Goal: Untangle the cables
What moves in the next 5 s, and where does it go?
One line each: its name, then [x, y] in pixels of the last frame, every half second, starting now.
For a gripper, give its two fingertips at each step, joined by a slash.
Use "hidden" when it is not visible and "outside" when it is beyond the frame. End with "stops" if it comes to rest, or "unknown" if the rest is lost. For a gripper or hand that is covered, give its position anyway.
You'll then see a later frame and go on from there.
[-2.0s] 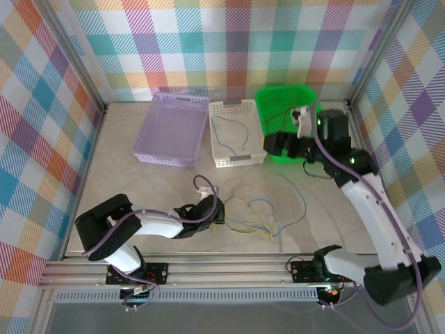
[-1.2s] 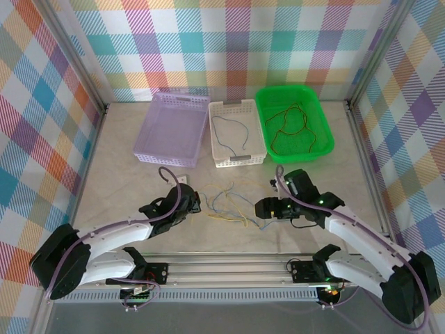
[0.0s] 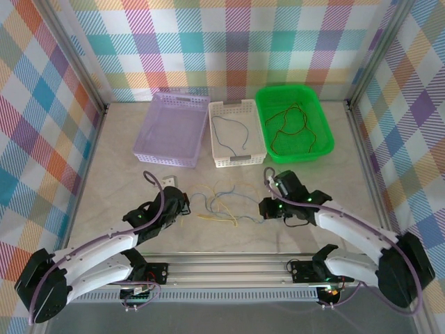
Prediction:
short yellow cable: [211, 209] [201, 210] [196, 210] [195, 210] [195, 210] [194, 208] [199, 204] [199, 190] [191, 160] [189, 129] [186, 125]
long yellow cable: [229, 200] [224, 198] [223, 198] [228, 203] [233, 217] [236, 241] [234, 230] [227, 222] [223, 218] [220, 214] [219, 213]
blue cable: [238, 207] [244, 195] [247, 174] [255, 162] [264, 177] [267, 204] [260, 189] [248, 187] [246, 203] [247, 205] [247, 207]
blue cable: [231, 205] [239, 191] [245, 168] [254, 154] [261, 164] [258, 191] [251, 174] [241, 171] [239, 191] [240, 194] [241, 195]
robot's left gripper: [184, 197]/[184, 197] [167, 202]/[167, 202] [162, 206]/[162, 206] [161, 206]/[161, 206] [160, 206]/[160, 206] [160, 204]/[160, 204] [171, 198]/[171, 198] [169, 181]/[169, 181] [156, 155]/[156, 155] [154, 120]/[154, 120] [146, 98]/[146, 98]
robot's right gripper: [260, 209]/[260, 209] [265, 170]/[265, 170] [270, 135]/[270, 135] [282, 106]/[282, 106] [276, 121]/[276, 121] [266, 154]/[266, 154] [256, 123]/[256, 123] [253, 136]/[253, 136] [256, 161]/[256, 161] [261, 172]/[261, 172] [267, 175]/[267, 175]

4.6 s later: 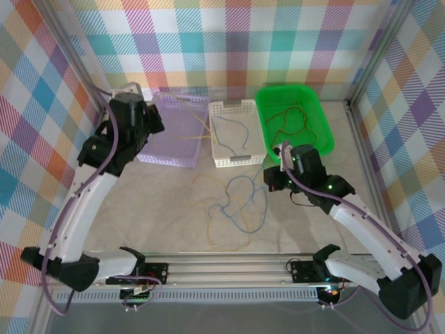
short yellow cable: [188, 123] [186, 126] [183, 128] [181, 131] [178, 134] stops
robot's left gripper: [150, 112]/[150, 112] [146, 97]/[146, 97] [152, 101]/[152, 101] [152, 116]/[152, 116] [151, 119]/[159, 118] [151, 109]/[175, 103] [161, 150]/[187, 144] [169, 203]/[194, 196] [178, 210]/[202, 204] [188, 211]/[203, 208] [197, 194]/[197, 194]
robot's right gripper: [264, 173]/[264, 173] [268, 176]/[268, 176] [270, 185]/[270, 185] [271, 192]/[271, 192] [271, 192]/[271, 192] [271, 192]/[271, 192] [274, 190]/[274, 190] [277, 188]/[277, 188] [277, 188]/[277, 188] [279, 187]/[279, 187] [281, 187]/[281, 187]

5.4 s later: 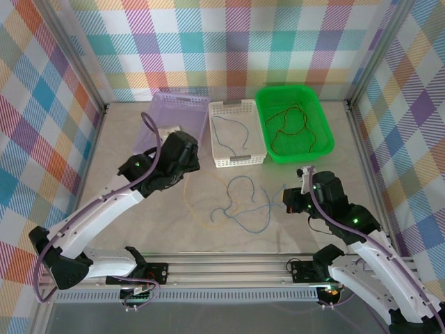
long yellow cable: [209, 195] [192, 162] [178, 145] [165, 138] [166, 158] [175, 177] [176, 175] [176, 175] [181, 172] [189, 165] [187, 159]
blue cable: [251, 212] [248, 205] [249, 202] [252, 201] [249, 207] [243, 211] stops
blue cable: [244, 196] [241, 190] [242, 189] [243, 190] [238, 197] [232, 202] stops
robot's left gripper: [188, 155]/[188, 155] [163, 107]/[163, 107] [140, 86]/[140, 86] [100, 76]/[100, 76] [101, 72]/[101, 72] [142, 78]/[142, 78] [146, 77]/[146, 77] [147, 78]/[147, 78] [146, 90]/[146, 90] [157, 133]/[168, 127] [166, 155]/[184, 145]
robot's right gripper: [284, 192]/[284, 192] [288, 198]/[288, 198] [299, 198]/[299, 198] [304, 202]/[304, 202] [294, 198]/[296, 198] [258, 177]/[272, 176] [204, 196]/[214, 184] [171, 197]/[180, 183] [176, 189]/[176, 189] [187, 148]/[187, 148] [193, 128]/[193, 128]

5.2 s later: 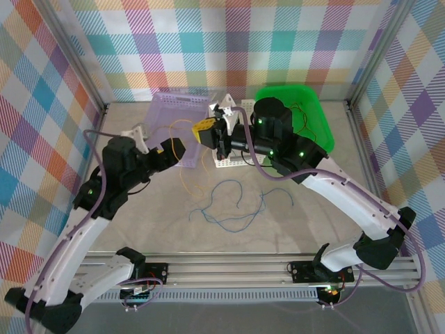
long yellow cable: [187, 156] [179, 132] [171, 107] [169, 108] [170, 124] [171, 128] [171, 133] [172, 138] [173, 139] [174, 137] [176, 136]
robot's left gripper: [165, 152]/[183, 143] [147, 165]/[169, 159] [121, 190]/[148, 184] [110, 200]/[137, 195] stops
robot's right gripper: [194, 129]/[194, 129] [192, 111]/[192, 111] [180, 82]/[180, 82] [175, 77]/[175, 77] [173, 96]/[173, 96] [175, 106]/[175, 106] [178, 125]/[178, 125] [180, 136]/[180, 136] [178, 139]/[182, 138] [170, 137]/[181, 132] [161, 133]/[177, 118]

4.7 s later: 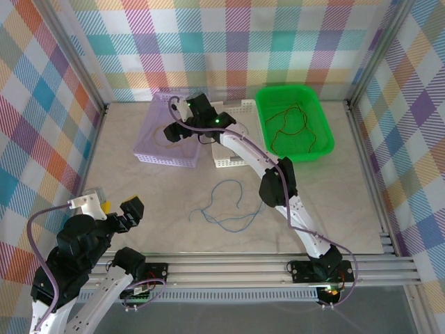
robot's left gripper: [111, 201]/[137, 196] [111, 201]/[137, 196] [120, 198]/[147, 193] [152, 169]/[179, 168] [165, 148]/[187, 149] [167, 149]/[184, 149] [172, 149]/[189, 148] [172, 145]/[190, 143] [176, 149]/[192, 148] [180, 150]/[190, 149] [181, 143]/[181, 143]
robot's right gripper: [167, 133]/[181, 123] [160, 132]/[177, 115] [203, 149]/[225, 131] [256, 184]/[278, 166] [272, 197]/[293, 178] [273, 202]/[293, 183] [272, 203]/[293, 184] stops

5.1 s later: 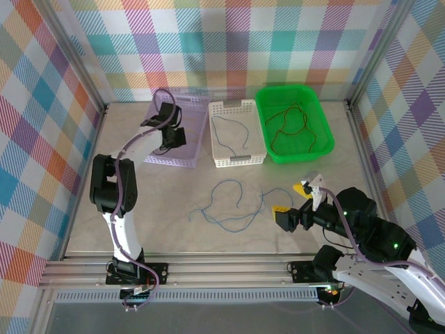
blue cable: [242, 211] [242, 211] [242, 211] [242, 211] [242, 211] [243, 211] [260, 207] [270, 189] [249, 193] [247, 197] [244, 201]
blue cable: [232, 202] [232, 202] [232, 202] [232, 202] [232, 202] [232, 201] [243, 189] [248, 165] [241, 151] [239, 148] [238, 145]
robot's left gripper: [176, 142]/[176, 142] [162, 141]/[168, 139] [148, 131]/[168, 124] [147, 148]/[174, 141] [138, 172]/[166, 166] [138, 171]/[165, 165] [139, 170]/[166, 164] [152, 174]/[178, 168] [191, 193]/[212, 189] [213, 198]/[232, 197] [219, 204]/[235, 207]
robot's right gripper: [272, 206]/[292, 187] [269, 210]/[288, 192] [261, 209]/[284, 198] [255, 217]/[274, 212] [255, 211]/[266, 209] [263, 204]/[263, 204] [266, 172]/[266, 172] [260, 146]/[260, 146] [249, 130]/[249, 130] [245, 125]/[245, 125] [240, 122]/[240, 122]

